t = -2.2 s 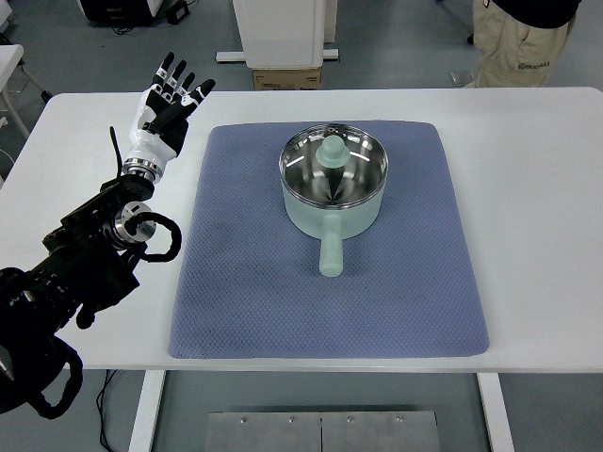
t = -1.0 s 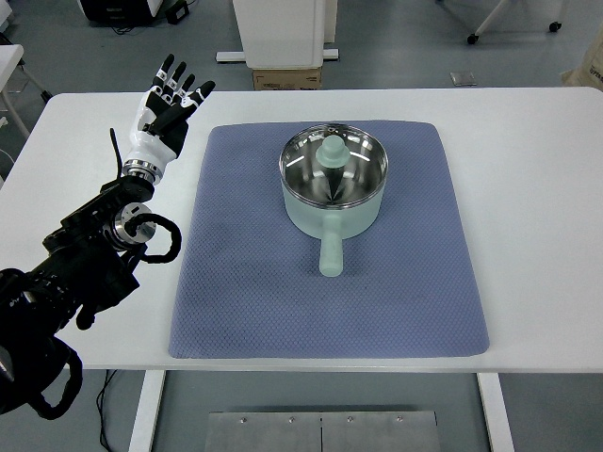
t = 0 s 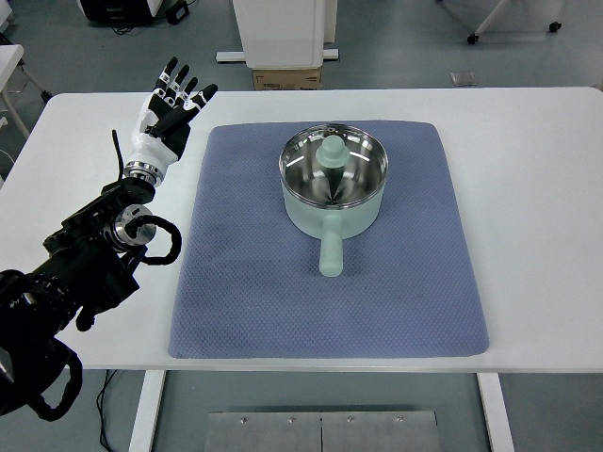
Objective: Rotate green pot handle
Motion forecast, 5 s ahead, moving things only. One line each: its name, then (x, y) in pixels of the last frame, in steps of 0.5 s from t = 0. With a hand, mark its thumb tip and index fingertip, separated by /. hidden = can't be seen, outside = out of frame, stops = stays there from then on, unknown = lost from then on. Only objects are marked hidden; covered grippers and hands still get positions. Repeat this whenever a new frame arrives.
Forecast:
black and white robot hand: (215, 88)/(175, 58) (260, 92)/(224, 49) (323, 89)/(295, 23) (336, 105)/(315, 20) (360, 131)/(356, 24) (377, 164)/(410, 45) (369, 212)/(442, 112) (349, 249)/(445, 182) (335, 267)/(440, 226) (312, 273)/(417, 253) (286, 268)/(391, 260)

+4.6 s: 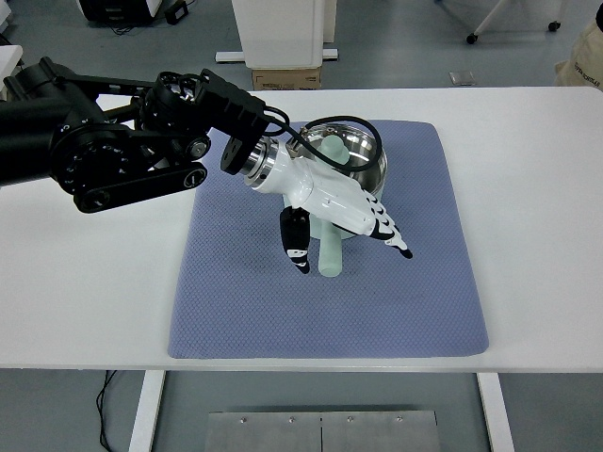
green pot with lid: (333, 186) (333, 186) (333, 186) (333, 186) (331, 188) (330, 189) (328, 188) (324, 186) (319, 184) (313, 182) (307, 181)
black and white robot hand: (306, 272)/(411, 257) (281, 267)/(386, 261) (276, 266)/(379, 275) (252, 261)/(348, 277) (246, 263)/(340, 284) (242, 266)/(334, 290) (236, 259)/(325, 286) (225, 242)/(311, 272) (208, 229)/(291, 262) (184, 222)/(265, 259) (160, 207)/(239, 246)

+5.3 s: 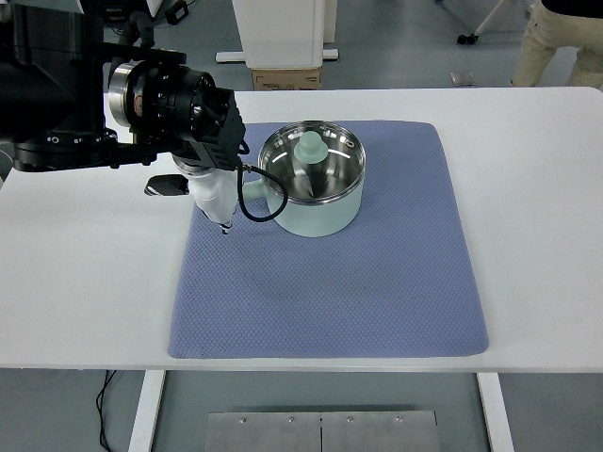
black and white robot hand: (147, 192)/(225, 233) (131, 183)/(207, 228) (119, 173)/(194, 220) (119, 162)/(190, 211) (122, 155)/(194, 207) (139, 149)/(212, 202) (144, 148)/(219, 200) (145, 155)/(223, 204) (167, 185)/(250, 228) (227, 218)/(311, 265) (320, 231)/(434, 248)

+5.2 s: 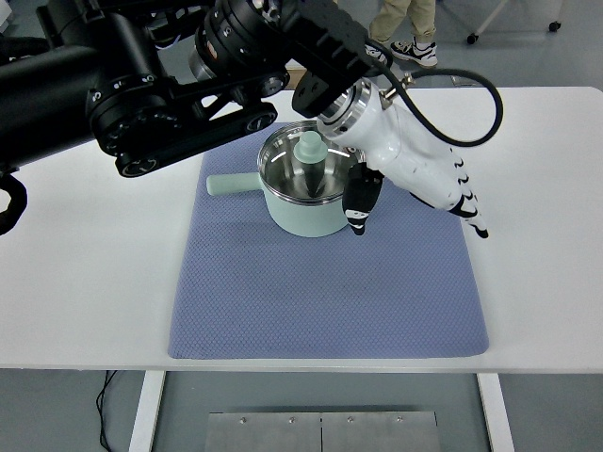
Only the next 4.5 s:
black and white robot hand: (359, 234)/(486, 236) (370, 141)/(473, 56) (339, 85)/(371, 4) (283, 46)/(255, 4) (241, 73)/(200, 31) (231, 101)/(189, 72) (232, 108)/(192, 82) (234, 109)/(197, 84) (239, 111)/(203, 84) (243, 111)/(208, 85)

